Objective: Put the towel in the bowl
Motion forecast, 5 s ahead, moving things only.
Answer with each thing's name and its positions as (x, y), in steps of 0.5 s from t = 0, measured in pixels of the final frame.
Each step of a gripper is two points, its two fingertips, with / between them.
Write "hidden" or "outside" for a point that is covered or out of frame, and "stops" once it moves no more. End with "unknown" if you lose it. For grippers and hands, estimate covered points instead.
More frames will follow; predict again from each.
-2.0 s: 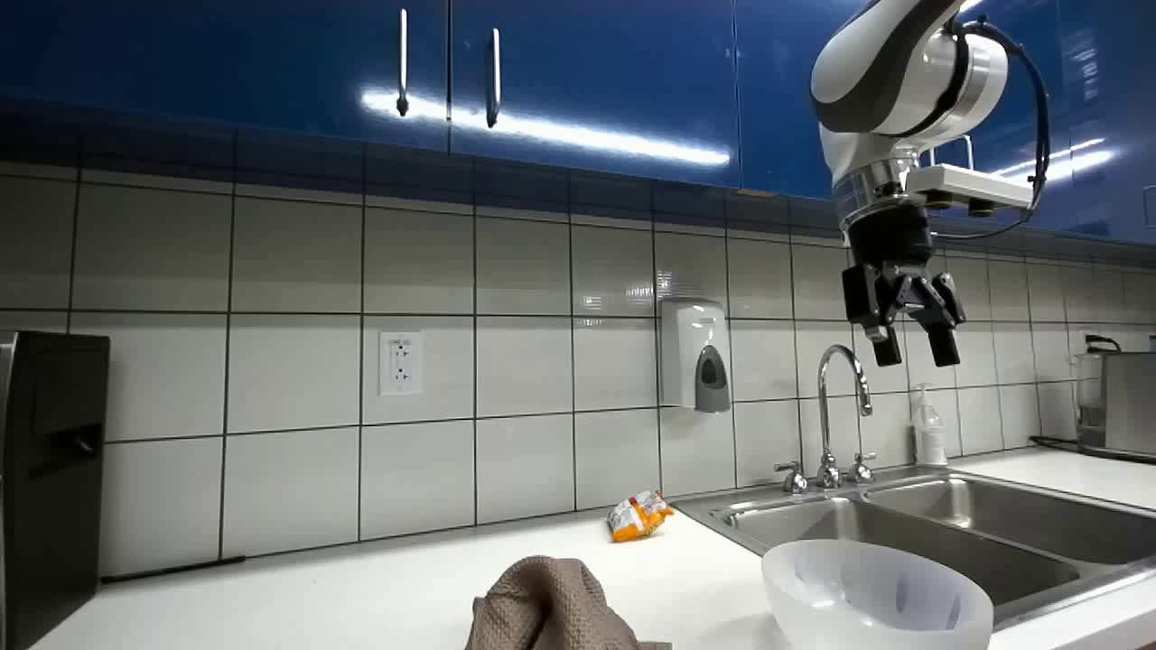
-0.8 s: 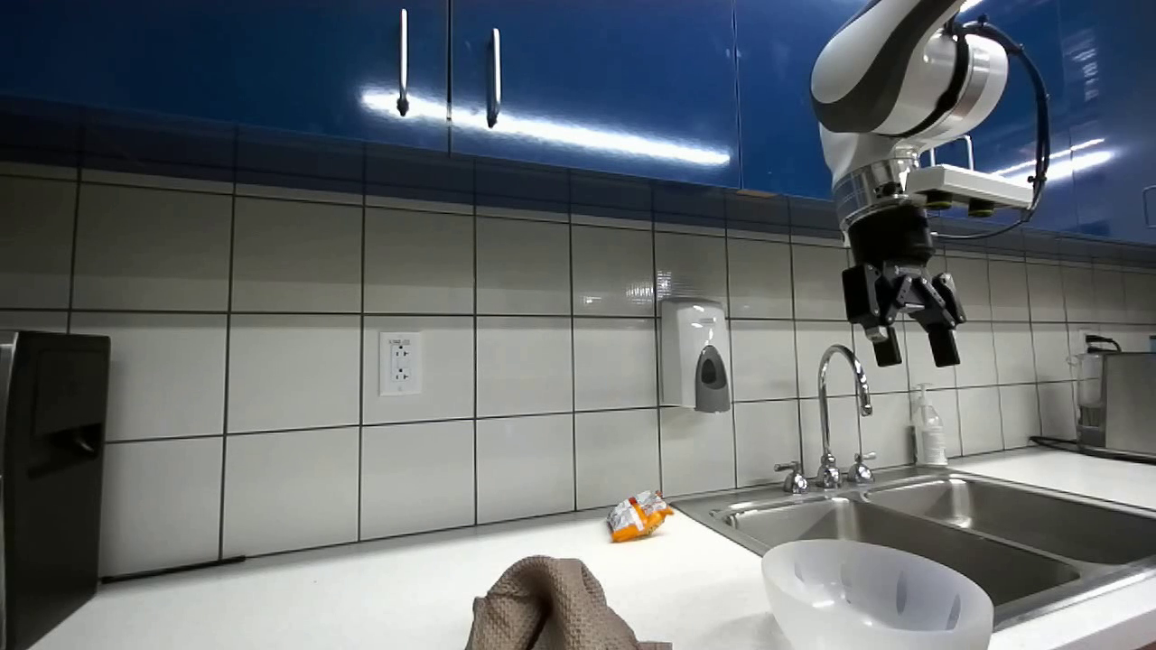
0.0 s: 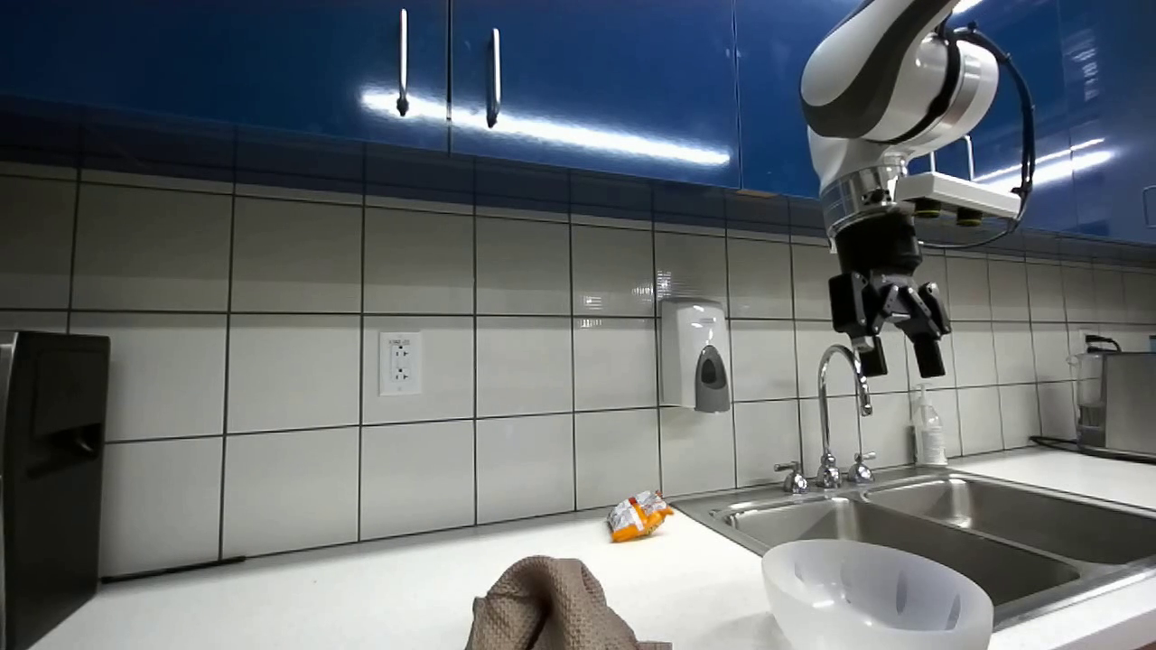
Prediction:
gripper: (929, 377)/(881, 376) (891, 404)/(839, 404) (852, 426)/(796, 433) (818, 450)/(750, 457) (776, 476)/(694, 490) (728, 529)/(637, 546) (667, 549)/(575, 567) (637, 580)/(547, 601) (614, 594)/(523, 615) stops

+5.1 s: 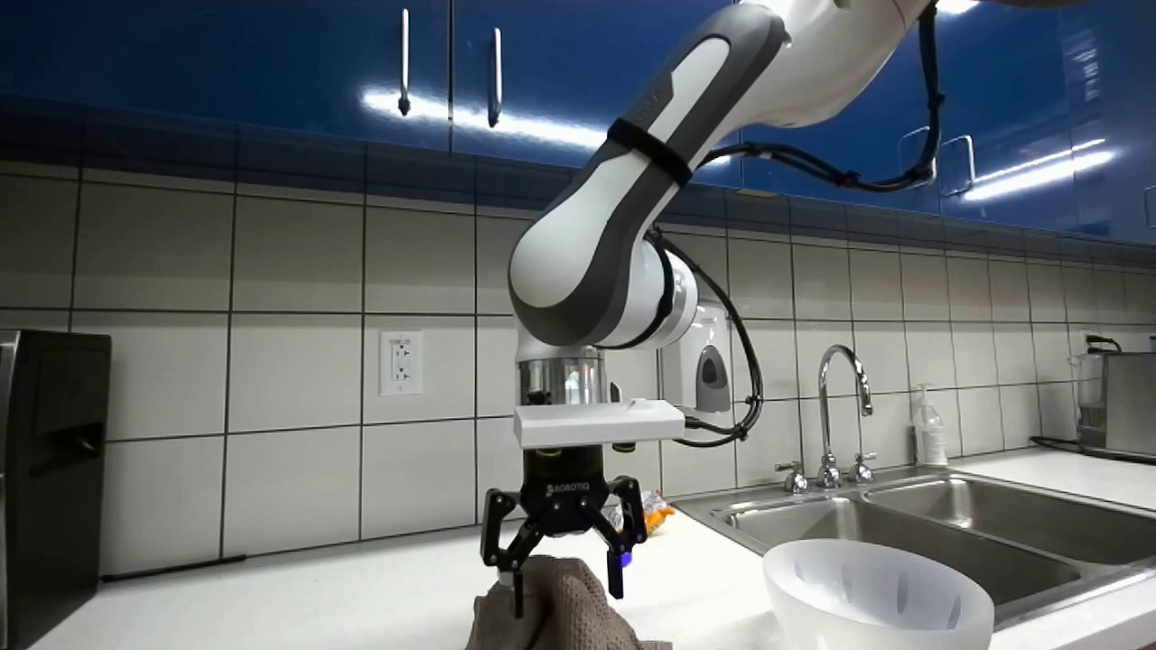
brown towel: (553, 617) (553, 618) (554, 620) (553, 623) (553, 619) (551, 608) (552, 589) (559, 558) (565, 508) (587, 467) (625, 447)
gripper: (611, 592)/(523, 612) (615, 598)/(535, 615) (586, 618)/(556, 624) (564, 628)/(562, 629) (562, 609)/(560, 610) (550, 567)/(548, 568) (546, 533)/(544, 533) (547, 486)/(545, 486) (551, 430)/(549, 429) (571, 393)/(569, 392) (608, 379)/(606, 379)

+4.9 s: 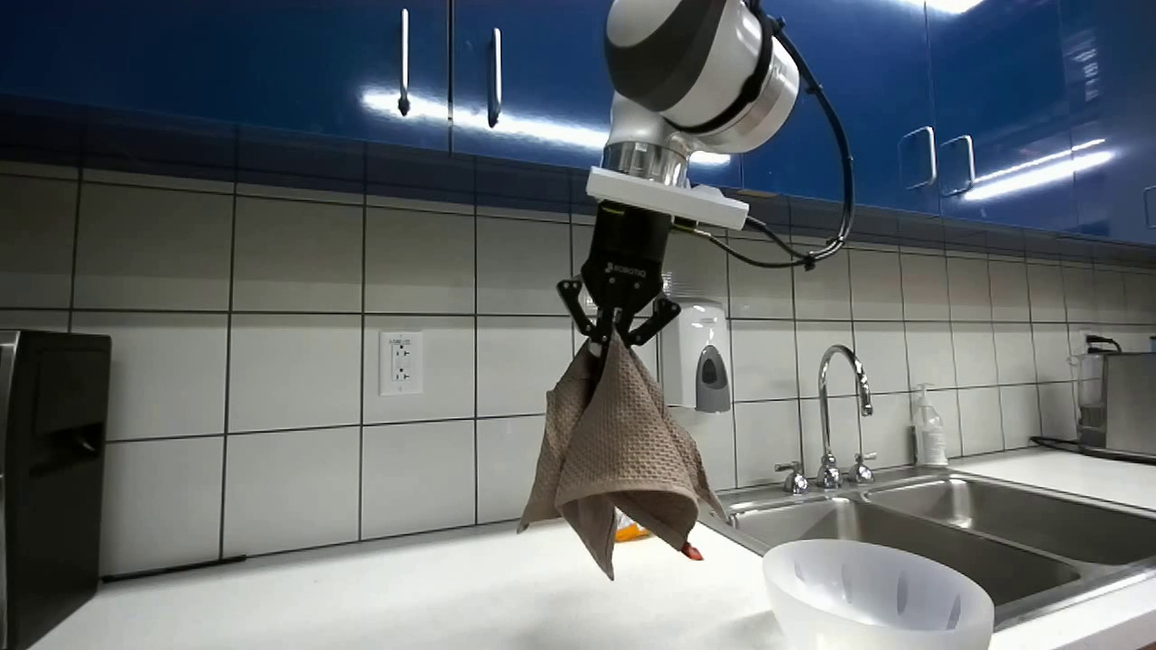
brown towel: (620, 450) (660, 433) (702, 431) (744, 430) (788, 433) (828, 451) (852, 484) (856, 515) (847, 540) (837, 567) (832, 576)
gripper: (603, 381)/(601, 381) (644, 369)/(642, 369) (670, 354)/(668, 353) (712, 354)/(710, 354) (764, 364)/(762, 364) (800, 378)/(798, 378) (827, 409)/(825, 409) (836, 442)/(833, 442) (820, 463)/(818, 463) (809, 478)/(785, 480) (815, 471)/(743, 479)

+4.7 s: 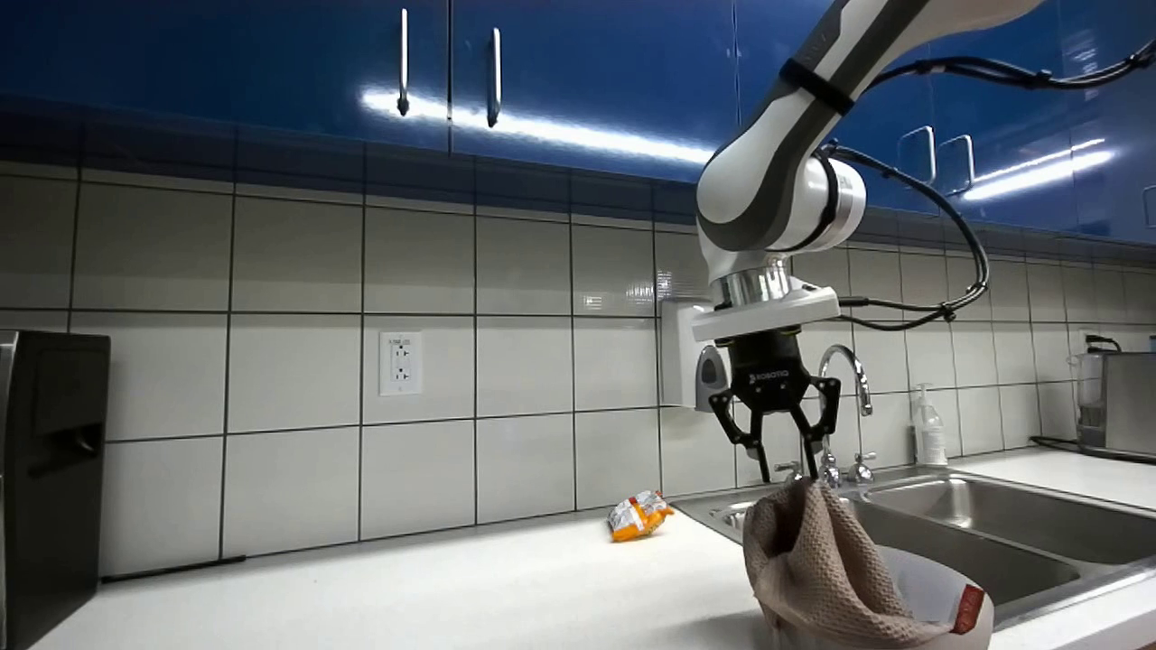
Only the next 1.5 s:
gripper: (811, 477)/(771, 480) (815, 469)/(731, 479) (787, 459)/(704, 468) (753, 457)/(668, 469)

